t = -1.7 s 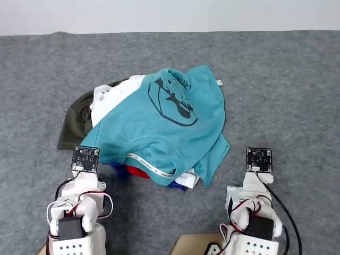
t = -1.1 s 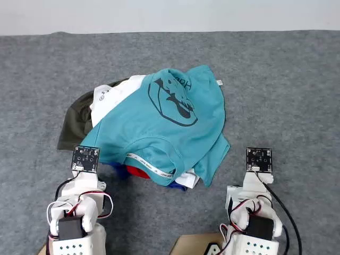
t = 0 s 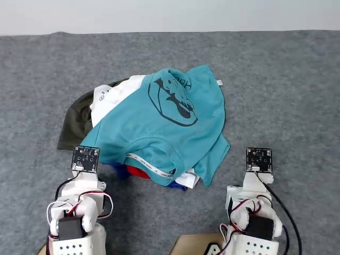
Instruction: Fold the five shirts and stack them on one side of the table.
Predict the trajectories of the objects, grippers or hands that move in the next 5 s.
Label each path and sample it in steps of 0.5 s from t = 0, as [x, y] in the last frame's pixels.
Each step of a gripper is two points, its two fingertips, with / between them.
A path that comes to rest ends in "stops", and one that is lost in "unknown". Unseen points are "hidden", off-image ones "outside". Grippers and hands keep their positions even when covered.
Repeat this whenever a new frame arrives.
teal shirt: [163, 125] [163, 125] [163, 125] [163, 125] [163, 125] [165, 123] [166, 124] [168, 125] [145, 129] [87, 136] [28, 143]
left gripper: [89, 151]/[93, 151] [90, 151]/[94, 151] [90, 151]/[94, 151] [90, 151]/[95, 151] [90, 146]/[96, 147] [97, 117]/[104, 120] [108, 122]/[114, 123] [119, 128]/[125, 127] [125, 131]/[132, 129] outside outside

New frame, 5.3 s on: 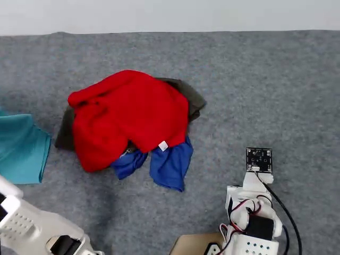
red shirt: [127, 116] [127, 116] [127, 116] [128, 116] [127, 116] [121, 110] [54, 92] [8, 103] [8, 113] [10, 114] [5, 105]
olive green shirt: [127, 114] [127, 114] [127, 114] [127, 114] [127, 114] [126, 113] [82, 101] [32, 101] [27, 105] stops
royal blue shirt: [154, 151] [154, 151] [154, 151] [154, 151] [153, 151] [150, 147] [96, 134] [43, 147] [35, 156] [36, 157] [33, 152]
left gripper: outside outside [29, 88]/[64, 85] [87, 118]/[116, 115] [131, 139]/[153, 135] [123, 121]/[131, 119] [39, 109]/[44, 107] outside outside outside outside

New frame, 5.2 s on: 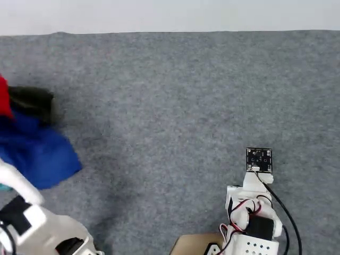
red shirt: [3, 100] hidden [5, 115] [5, 117] [5, 117] [4, 115] [28, 115] [92, 118] [156, 121] [163, 124] [156, 125]
olive green shirt: [24, 105] [6, 112] [16, 122] [16, 121] stops
royal blue shirt: [32, 150] [11, 152] [11, 161] stops
left gripper: outside outside outside outside outside outside outside outside [115, 97]/[120, 98] [101, 111]/[106, 112] [85, 130]/[89, 129]

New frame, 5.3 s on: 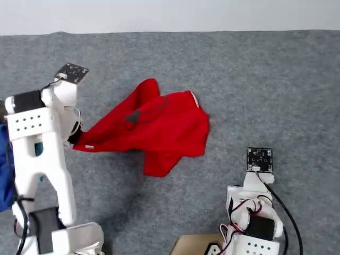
red shirt: [151, 126] [151, 128] [150, 130] [150, 130] [150, 130] [149, 129] [145, 126] [160, 111] [188, 109] [189, 115] [182, 124]
left gripper: [75, 141]/[79, 139] [77, 154]/[82, 152] [79, 163]/[83, 161] [79, 158]/[83, 156] [79, 157]/[83, 156] [79, 157]/[83, 155] [71, 118]/[76, 118] [55, 79]/[61, 79] [40, 69]/[46, 69] [54, 69]/[60, 69] [75, 70]/[81, 70]
right gripper: [250, 162]/[254, 162] [225, 161]/[232, 154] [203, 158]/[213, 146] [194, 154]/[207, 140] [189, 151]/[201, 140] [192, 139]/[197, 135] [197, 104]/[201, 101] [236, 76]/[242, 73] [300, 89]/[319, 77] [291, 90]/[308, 80] [262, 86]/[273, 80]

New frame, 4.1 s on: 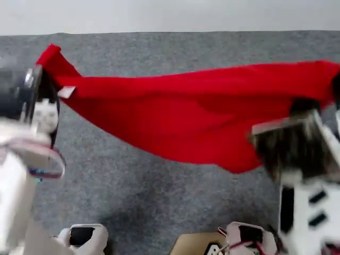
red shirt: [194, 109] [187, 117] [181, 125] [175, 123] [174, 115] [175, 122] [174, 125] stops
left gripper: [37, 68]/[44, 68] [58, 69]/[64, 69] [80, 70]/[85, 70] [94, 64]/[99, 65] [97, 64]/[102, 66] [96, 83]/[104, 83] [93, 92]/[108, 88] [91, 113]/[109, 116] [87, 131]/[105, 135] [85, 146]/[103, 148] [87, 146]/[104, 148]
right gripper: [313, 93]/[336, 80] [285, 89]/[301, 80] [256, 85]/[265, 80] [239, 75]/[244, 72] [239, 67]/[244, 64] [240, 77]/[249, 72] [244, 91]/[260, 83] [241, 126]/[260, 116] [235, 159]/[255, 153] [240, 171]/[259, 166] [229, 176]/[251, 170]

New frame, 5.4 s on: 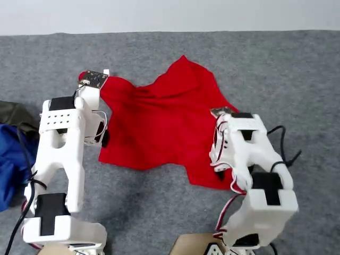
red shirt: [174, 126] [169, 126] [169, 126] [169, 125] [169, 124] [169, 123] [166, 113] [155, 96] [149, 109] [147, 122] [149, 137]
left gripper: [88, 146]/[105, 147] [88, 146]/[105, 147] [88, 146]/[105, 147] [90, 147]/[108, 148] [94, 151]/[113, 152] [99, 150]/[114, 151] [99, 131]/[104, 131] [66, 79]/[74, 79] [6, 48]/[24, 50] [4, 85]/[15, 84] [3, 105]/[11, 103]
right gripper: [221, 180]/[244, 174] [225, 173]/[240, 169] [225, 168]/[233, 166] [228, 159]/[234, 157] [229, 155]/[235, 154] [229, 154]/[235, 152] [233, 134]/[239, 133] [255, 84]/[263, 83] [284, 68]/[303, 68] [302, 87]/[326, 90] [312, 106]/[337, 113]

